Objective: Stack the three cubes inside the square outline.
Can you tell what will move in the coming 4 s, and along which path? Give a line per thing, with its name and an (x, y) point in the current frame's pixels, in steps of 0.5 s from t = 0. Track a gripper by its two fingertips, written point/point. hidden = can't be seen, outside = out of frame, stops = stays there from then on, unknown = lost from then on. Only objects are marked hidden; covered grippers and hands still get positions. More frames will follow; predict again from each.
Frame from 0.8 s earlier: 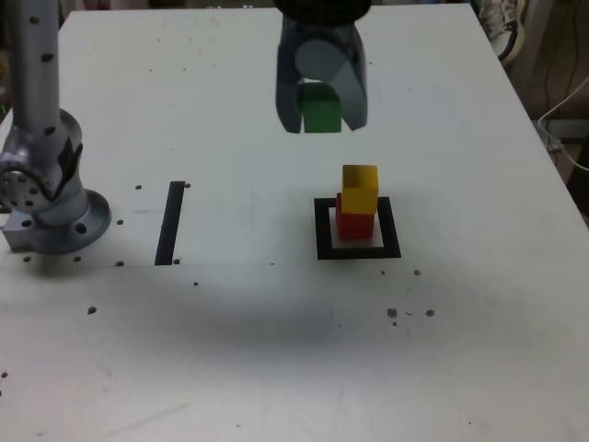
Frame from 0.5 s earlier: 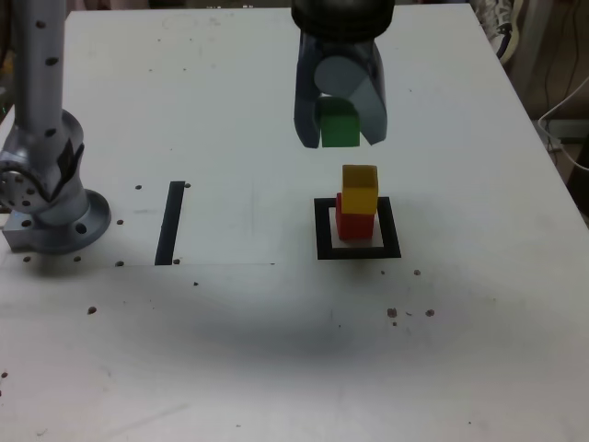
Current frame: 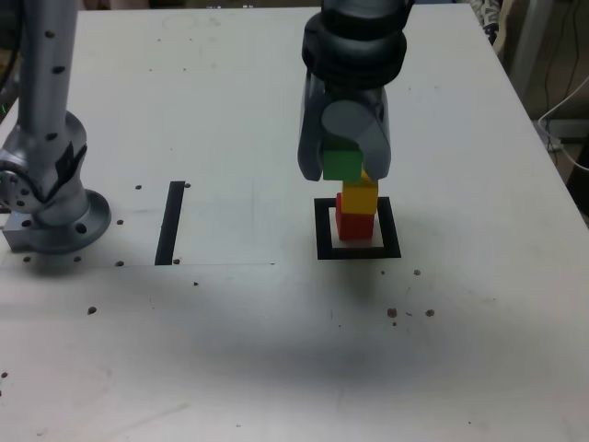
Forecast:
green cube: (342, 157) (350, 152) (355, 157) (358, 162) stops
gripper: (363, 172)/(327, 168) (370, 168)/(334, 164) (375, 176)/(339, 171) (384, 180)/(341, 175) (417, 182)/(333, 170) (418, 167)/(332, 157) (411, 162)/(324, 151) (306, 124)/(217, 110) (243, 167)/(159, 156)

